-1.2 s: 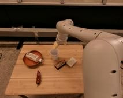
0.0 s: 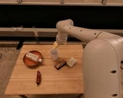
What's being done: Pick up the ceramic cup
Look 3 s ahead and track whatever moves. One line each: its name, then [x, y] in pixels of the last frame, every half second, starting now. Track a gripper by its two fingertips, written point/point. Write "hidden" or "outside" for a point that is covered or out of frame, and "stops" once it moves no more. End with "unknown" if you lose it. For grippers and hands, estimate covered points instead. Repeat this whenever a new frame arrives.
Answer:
robot's right gripper: [53, 50]/[64, 45] [53, 50]/[64, 45] [53, 50]/[64, 45] [54, 50]/[64, 45] [53, 51]/[63, 47] [54, 53]/[63, 49] [58, 53]/[60, 52]

